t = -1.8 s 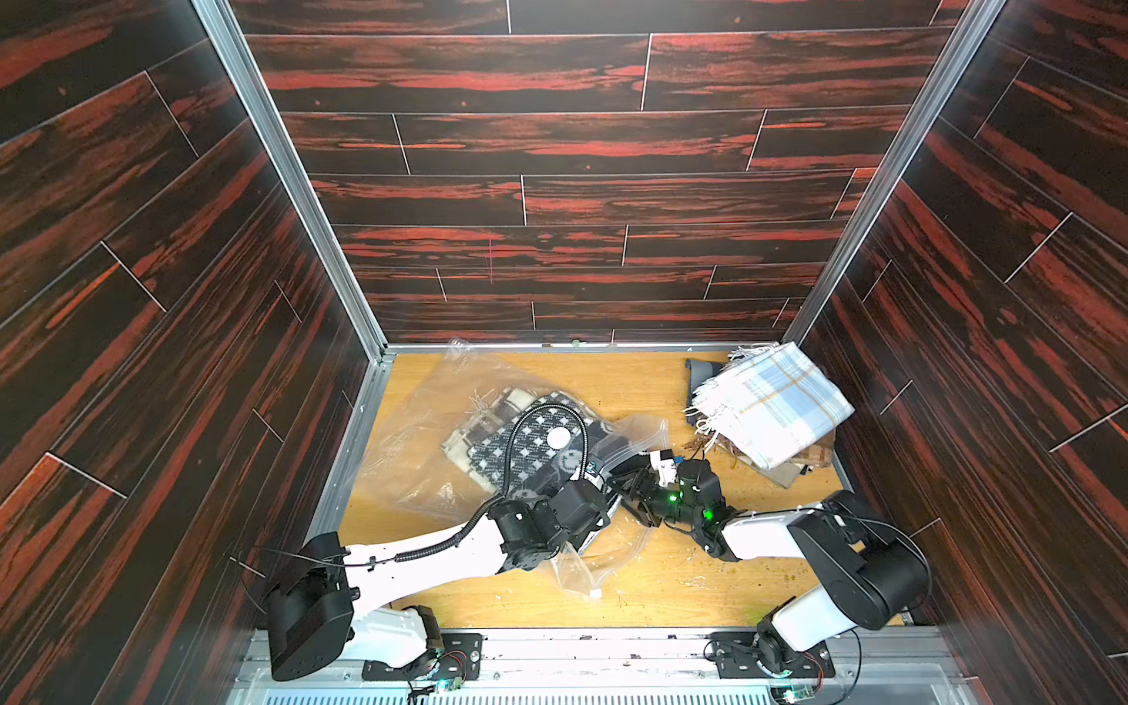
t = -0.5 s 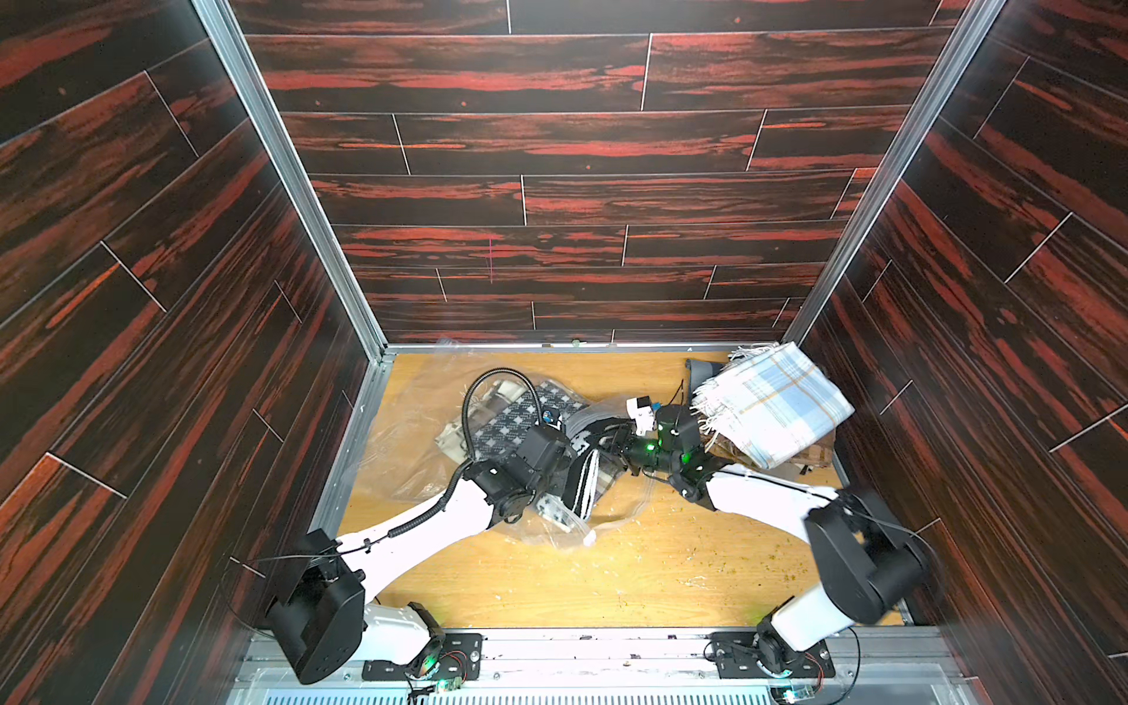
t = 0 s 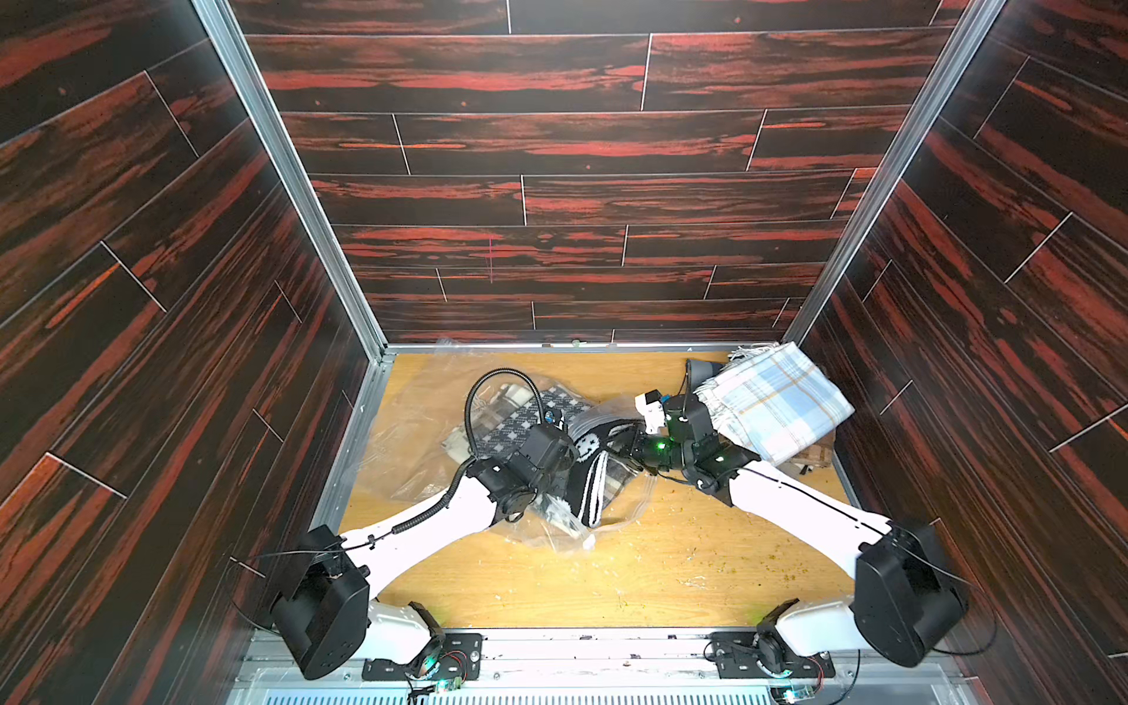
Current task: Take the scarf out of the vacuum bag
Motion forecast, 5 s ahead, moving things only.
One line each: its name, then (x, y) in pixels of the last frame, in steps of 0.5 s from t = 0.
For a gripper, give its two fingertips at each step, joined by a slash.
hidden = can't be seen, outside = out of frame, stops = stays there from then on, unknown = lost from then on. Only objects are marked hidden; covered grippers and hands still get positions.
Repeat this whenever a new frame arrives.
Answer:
black and white smiley houndstooth scarf: (545, 448) (553, 455) (555, 456) (555, 456) (555, 456) (555, 455) (554, 453) (569, 459) (592, 472) (642, 481) (687, 483)
brown and cream plaid scarf: (536, 453) (541, 455) (541, 455) (541, 455) (541, 455) (541, 455) (541, 455) (550, 458) (559, 462) (566, 464) (571, 464)
robot's right gripper: (600, 444)/(604, 447) (610, 448)/(624, 455) (611, 475)/(636, 489) (605, 481)/(629, 498) (605, 475)/(625, 491) (605, 469)/(619, 481) (604, 464)/(605, 465) (606, 456)/(607, 457) (641, 465)/(642, 466) (695, 464)/(696, 465) (744, 463)/(746, 464)

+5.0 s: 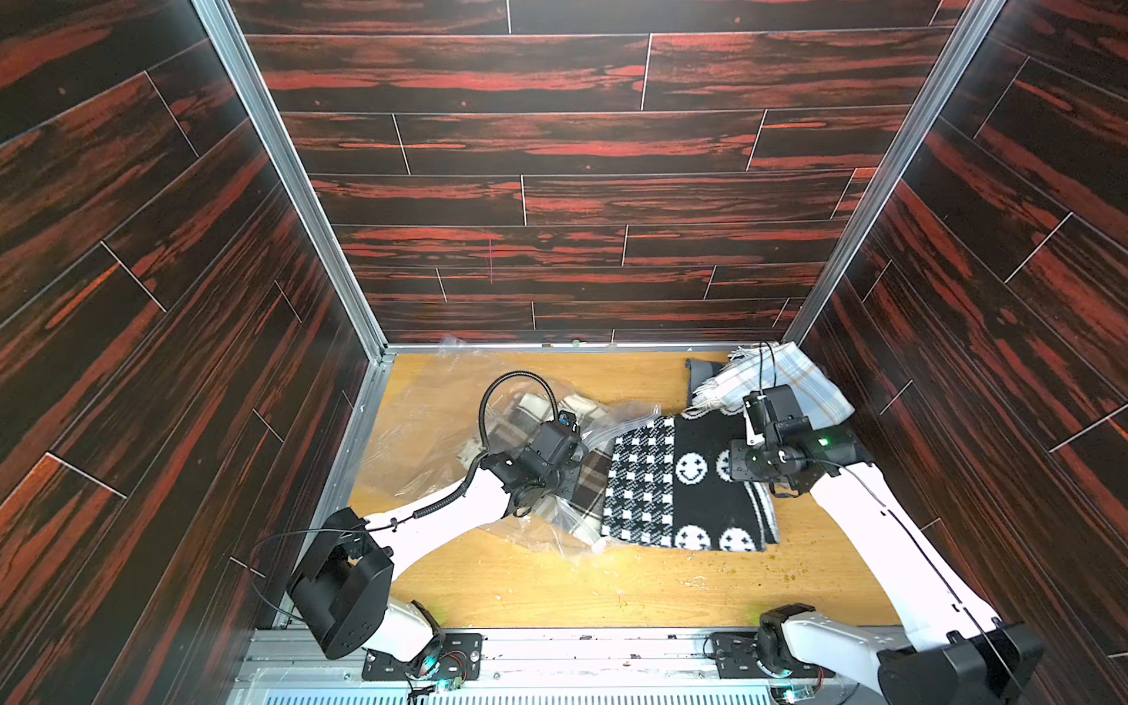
black and white smiley houndstooth scarf: (687, 483) (723, 476) (742, 449) (749, 423) (758, 400) (764, 392) stops
robot's right gripper: (744, 463)/(746, 464) (767, 443)/(769, 443) (779, 417)/(782, 416) (790, 392)/(793, 391) (797, 366)/(800, 365) (809, 347)/(811, 346) (813, 338)/(816, 338) (815, 343)/(820, 343) (799, 340)/(848, 350) (789, 340)/(838, 359) (720, 389)/(758, 402)

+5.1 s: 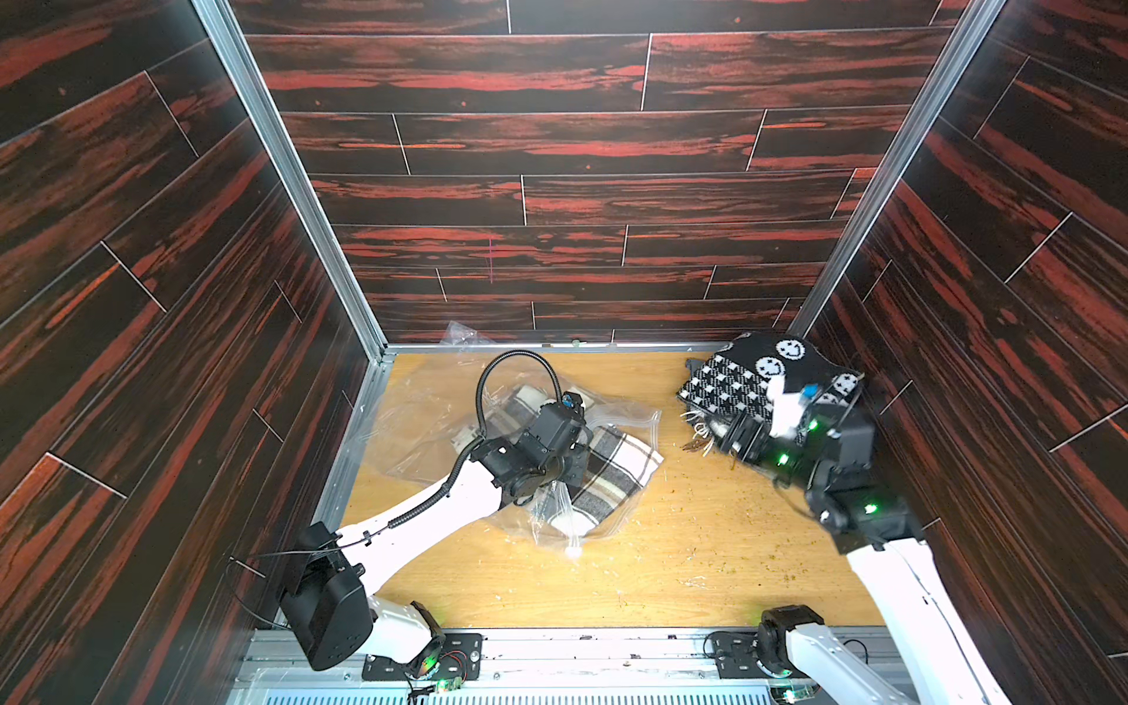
robot's left gripper: (576, 454)/(577, 454) (585, 460)/(586, 461) (596, 467)/(597, 468) (598, 467)/(599, 467) (600, 473)/(601, 473) (601, 475)/(602, 475) (601, 475)/(602, 475) (600, 474)/(601, 475) (600, 474)/(601, 475) (596, 471)/(597, 471) (595, 461)/(596, 462)
robot's right gripper: (705, 418)/(735, 431) (644, 490)/(669, 506) (614, 494)/(636, 514) (607, 498)/(630, 520) (603, 497)/(624, 521) (593, 480)/(613, 504) (594, 481)/(613, 505) (605, 489)/(625, 514) (603, 487)/(613, 500) (611, 478)/(612, 479) (624, 461)/(625, 462)

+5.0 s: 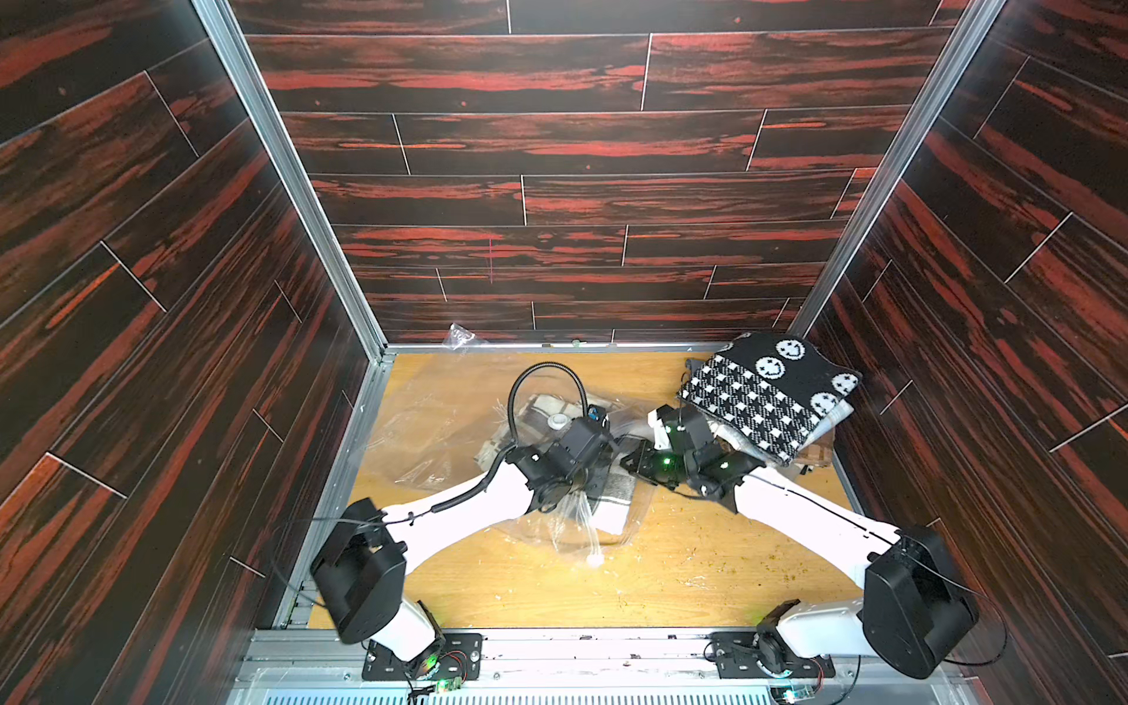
brown and cream plaid scarf: (567, 460) (599, 464) (633, 466) (678, 460) (717, 444) (754, 424) (754, 402) (772, 382) (782, 372) (782, 367) (779, 376)
robot's left gripper: (595, 463)/(596, 463) (595, 439)/(596, 440) stops
robot's right gripper: (622, 462)/(623, 463) (650, 452)/(651, 452) (695, 457)/(697, 457) (735, 438)/(737, 437) (757, 413)/(759, 413) (784, 383)/(787, 382) (791, 353)/(793, 352) (806, 323)/(808, 322) (827, 308)/(829, 307) (829, 298)/(831, 298) (841, 320)/(843, 320)

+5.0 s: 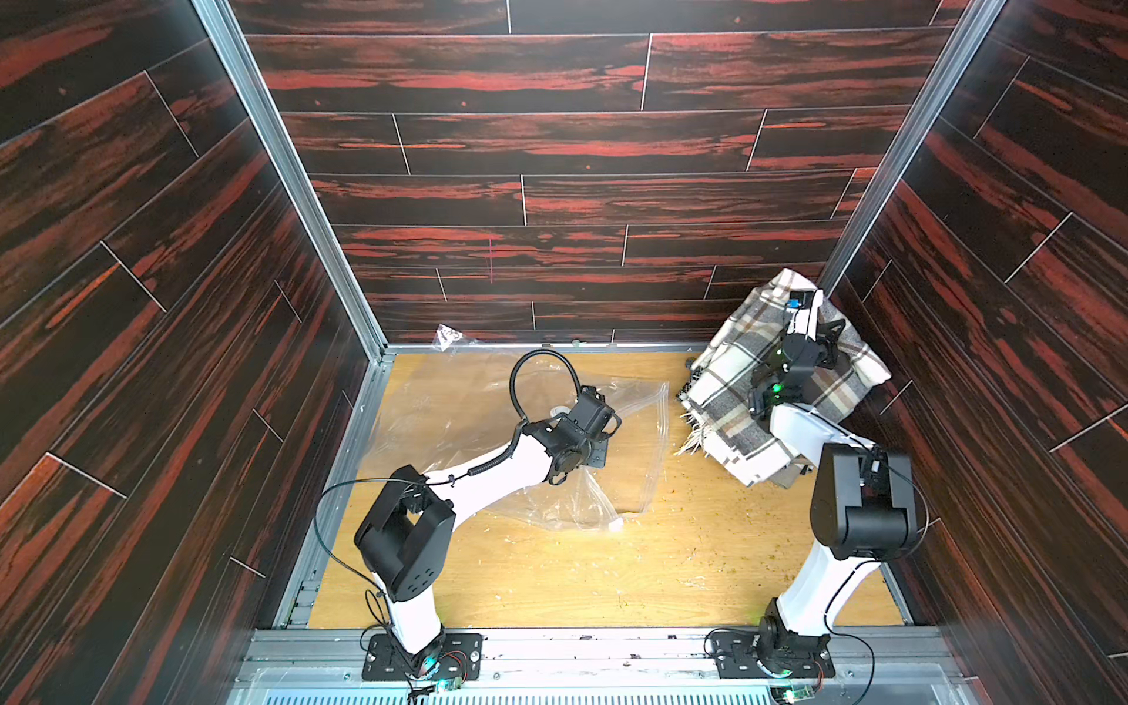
robot's left gripper: (590, 443)/(591, 444) (599, 446)/(600, 447) (603, 442)/(627, 451) (532, 401)/(576, 400) (459, 406)/(493, 385) (462, 433)/(486, 406) (462, 431)/(486, 404) (460, 431)/(483, 403) (460, 430)/(483, 402) (435, 405)/(465, 378) (372, 458)/(415, 434)
robot's right gripper: (841, 320)/(843, 321) (825, 312)/(871, 324) (800, 303)/(850, 319) (690, 362)/(733, 372) (649, 425)/(677, 436) (608, 444)/(635, 460) (610, 452)/(614, 455) (628, 493)/(628, 494) (631, 515)/(632, 516) (638, 440)/(670, 445) (758, 432)/(806, 444)

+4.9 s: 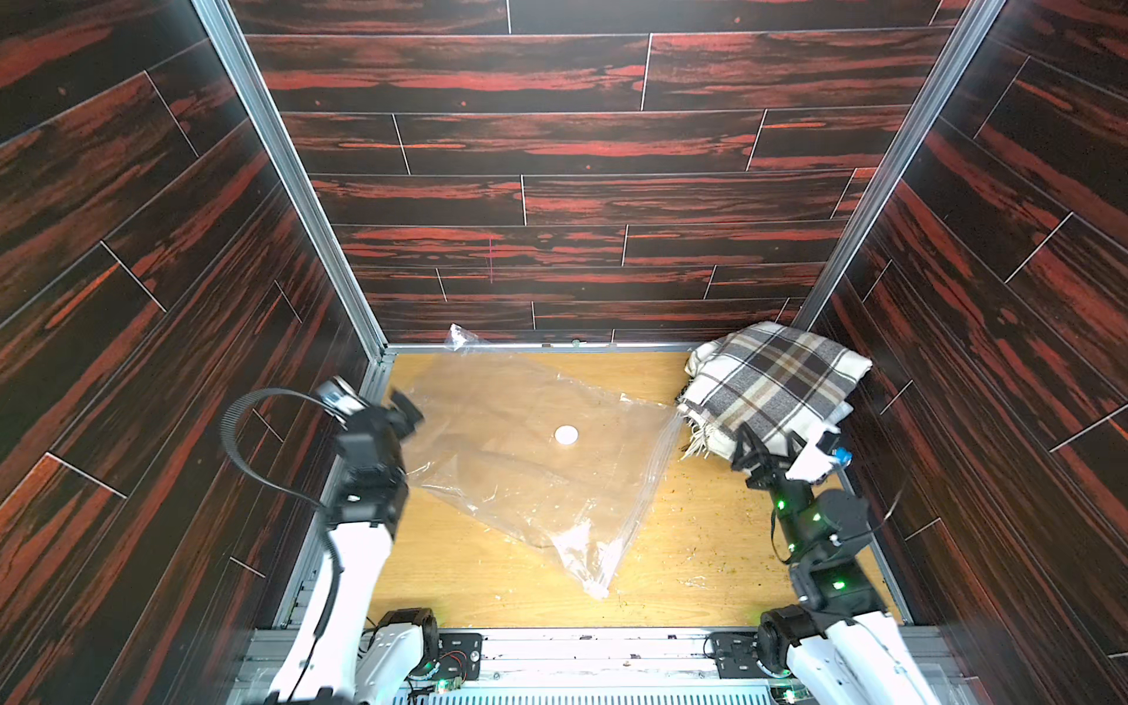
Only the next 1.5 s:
robot's left gripper: (353, 421)/(397, 392) (381, 470)/(424, 449) (380, 465)/(423, 445) (398, 469)/(440, 454)
robot's right gripper: (740, 424)/(784, 431) (787, 427)/(831, 439) (753, 445)/(794, 453) (727, 448)/(769, 450)

